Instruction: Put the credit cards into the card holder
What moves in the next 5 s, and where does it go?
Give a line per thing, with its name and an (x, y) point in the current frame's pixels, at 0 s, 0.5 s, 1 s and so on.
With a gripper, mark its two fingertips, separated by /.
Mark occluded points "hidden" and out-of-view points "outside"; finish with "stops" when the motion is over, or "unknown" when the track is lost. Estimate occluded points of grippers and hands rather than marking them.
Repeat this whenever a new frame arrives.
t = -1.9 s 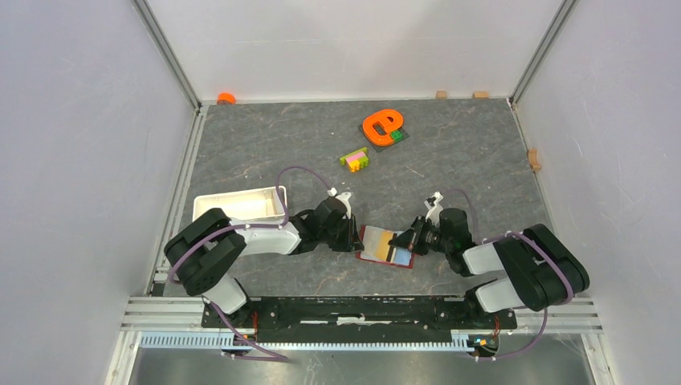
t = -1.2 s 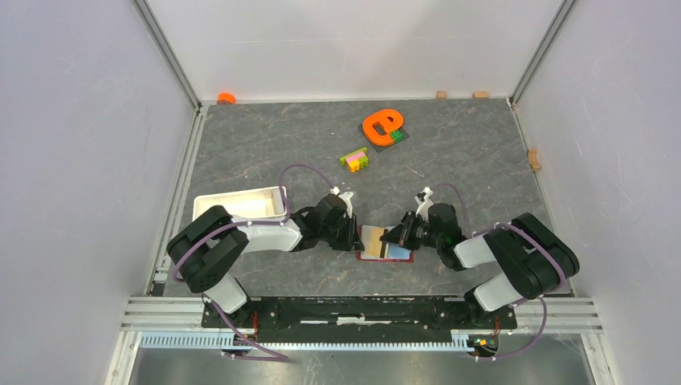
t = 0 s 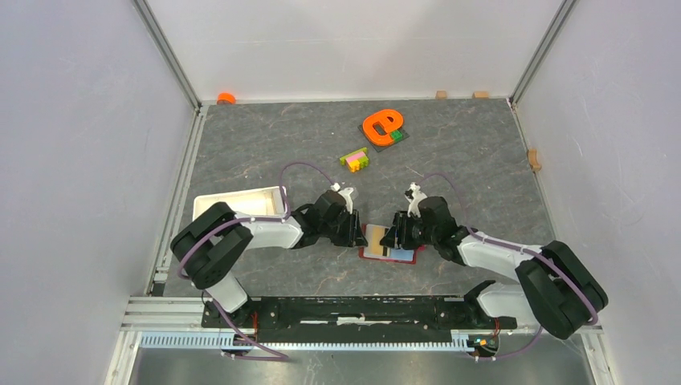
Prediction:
red card holder: (388, 244) (389, 240) (389, 239) (389, 239) (383, 239) (377, 238) (365, 243) (355, 247) stops
robot's left gripper: (362, 243)/(367, 244) (364, 242)/(369, 243) (335, 225)/(357, 226) (314, 193)/(337, 196) (306, 196)/(329, 200) (306, 199)/(328, 204) (305, 202)/(328, 207) (303, 208)/(326, 214) (325, 234)/(347, 238) (329, 239)/(350, 241) (332, 245)/(342, 246)
robot's right gripper: (381, 242)/(389, 241) (376, 238)/(386, 237) (407, 214)/(431, 212) (421, 236)/(428, 235) (418, 222)/(418, 222) (373, 232)/(373, 232) (334, 246)/(334, 246) (331, 232)/(349, 222) (384, 233)/(401, 227) (376, 248)/(386, 246) (373, 251)/(381, 249)

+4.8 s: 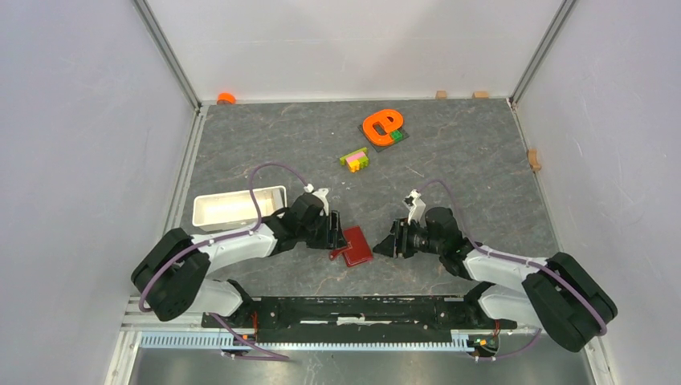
red card holder: (354, 246) (353, 246) (356, 241) (374, 218) (393, 194) hidden hidden (376, 232) stops
robot's left gripper: (331, 242)/(346, 243) (334, 246)/(340, 247) (335, 246)/(339, 247) (325, 241)/(348, 243) (313, 179)/(339, 186) (296, 189)/(323, 195) (291, 188)/(319, 194) (272, 188)/(301, 191) (320, 231)/(344, 233) (344, 238)/(364, 235) (359, 227)/(373, 224)
robot's right gripper: (373, 248)/(382, 246) (370, 252)/(377, 251) (357, 250)/(362, 250) (357, 243)/(357, 243) (399, 198)/(399, 198) (422, 214)/(422, 214) (387, 226)/(387, 226) (364, 228)/(381, 219) (397, 221)/(412, 216) (398, 213)/(407, 211) (398, 217)/(403, 216)

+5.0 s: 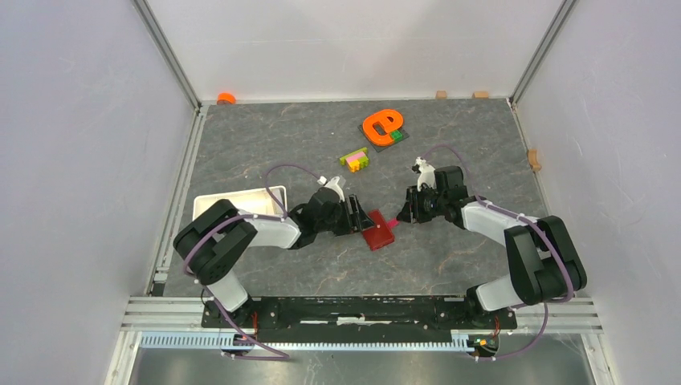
robot's right gripper: (398, 217)/(403, 216) (399, 214)/(403, 213) (403, 216)/(405, 216) (403, 219)/(403, 219) (400, 218)/(400, 218) (393, 220)/(393, 220) (386, 221)/(386, 221) (382, 221)/(382, 221) stops

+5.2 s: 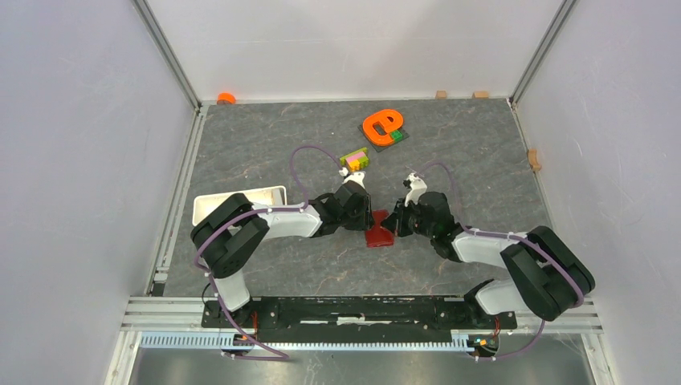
robot's right gripper: (382, 221)/(382, 221) (382, 219)/(382, 219) (380, 220)/(380, 220) (380, 220)/(380, 220) (382, 224)/(382, 224) (383, 222)/(389, 220) (388, 225)/(399, 219) (383, 230)/(393, 225) (384, 227)/(389, 224) (388, 226)/(388, 226) (381, 228)/(381, 228)

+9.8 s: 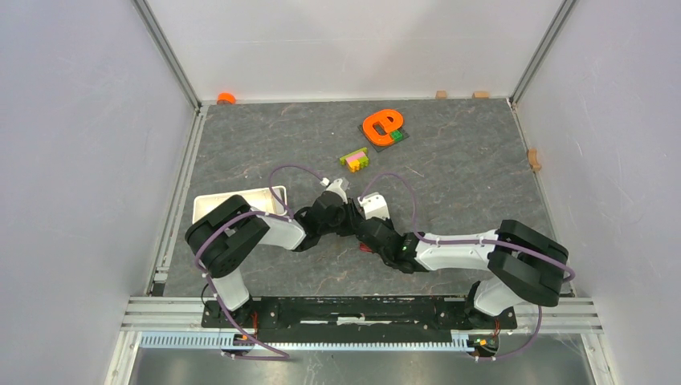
red card holder: (373, 235) (372, 235) (371, 234) (364, 238) (366, 257) stops
robot's left gripper: (367, 227)/(370, 226) (367, 227)/(370, 226) (367, 227)/(370, 226) (354, 236)/(364, 236) (338, 240)/(349, 240) (329, 249)/(342, 249) (340, 264)/(350, 265) (342, 263)/(352, 264) (343, 267)/(351, 268) (351, 265)/(357, 266) (355, 265)/(359, 265)
robot's right gripper: (376, 234)/(376, 234) (375, 234)/(375, 234) (375, 234)/(375, 234) (366, 233)/(366, 233) (365, 253)/(368, 251) (367, 253)/(376, 248) (372, 254)/(377, 252) (376, 252)/(378, 251) (375, 250)/(375, 250) (370, 253)/(370, 253) (375, 249)/(375, 249)

